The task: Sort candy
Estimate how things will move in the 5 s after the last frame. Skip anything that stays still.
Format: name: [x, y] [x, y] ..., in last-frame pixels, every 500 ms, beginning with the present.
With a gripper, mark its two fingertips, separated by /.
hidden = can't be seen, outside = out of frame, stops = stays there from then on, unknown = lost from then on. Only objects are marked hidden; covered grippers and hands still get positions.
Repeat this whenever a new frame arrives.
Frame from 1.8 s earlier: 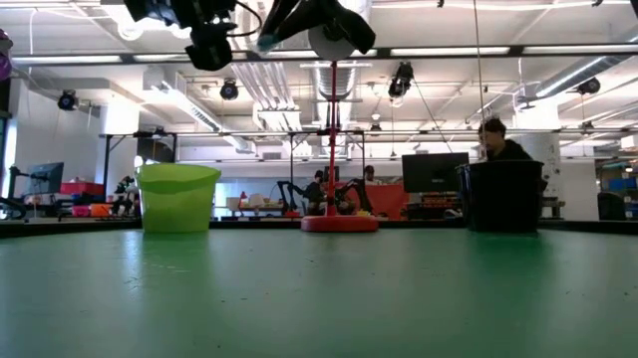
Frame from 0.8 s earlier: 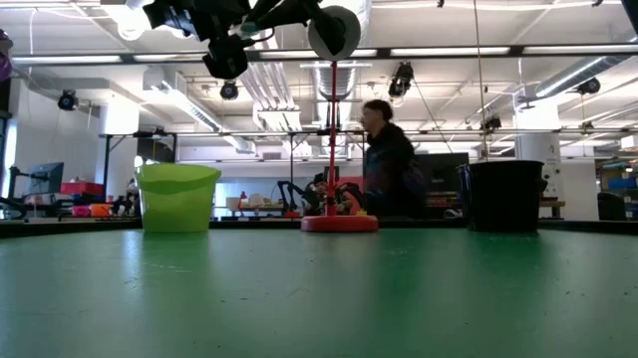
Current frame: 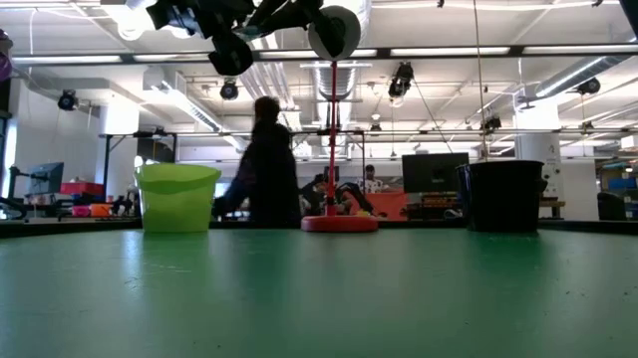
teal candy in clear wrapper: [249, 32] [248, 32] [247, 33] [248, 34] [219, 74] [180, 115] [168, 141] [169, 162] hidden hidden hidden
robot's left gripper: [254, 31]/[248, 14] [255, 24]/[253, 18] [254, 17]/[254, 17] [253, 16]/[253, 16] [236, 43]/[236, 43] [188, 105]/[188, 105] [183, 130]/[183, 130] [185, 153]/[185, 153] [189, 157]/[190, 157] [186, 134]/[190, 133] [190, 58]/[191, 50]
robot's right gripper: [253, 31]/[253, 31] [251, 29]/[251, 29] [250, 28]/[252, 30] [246, 23]/[258, 39] [267, 26]/[282, 44] [287, 52]/[303, 66] [292, 59]/[305, 68] [308, 91]/[319, 96] [326, 107]/[336, 110] [354, 116]/[363, 118] [388, 83]/[400, 87]

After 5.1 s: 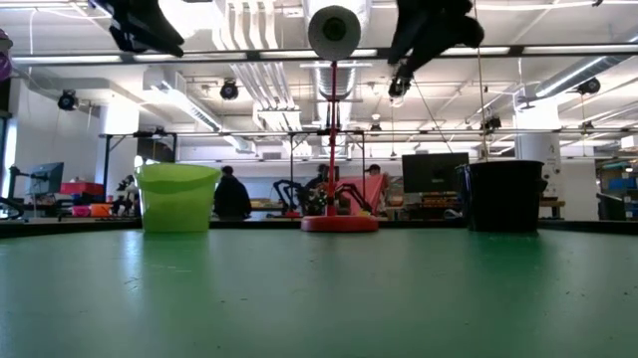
robot's left gripper: [183, 55]/[184, 46] [183, 38]/[179, 23] [172, 35]/[166, 16] [176, 31]/[171, 13] outside [124, 5]/outside [133, 20]/[113, 2] [168, 62]/[166, 53] [170, 84]/[171, 76] [170, 76]/[170, 68] [172, 82]/[171, 74]
robot's right gripper: [393, 69]/[405, 76] outside outside/[417, 28] outside outside outside outside outside/[460, 28] outside outside outside/[572, 12]

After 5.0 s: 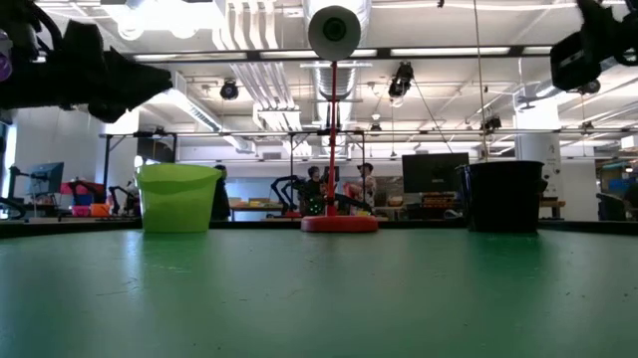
robot's left gripper: [172, 82]/[171, 74] [174, 100]/[174, 95] [167, 122]/[164, 116] [175, 109]/[172, 103] stops
robot's right gripper: outside/[572, 12] outside outside outside outside/[636, 61] outside/[636, 58] stops

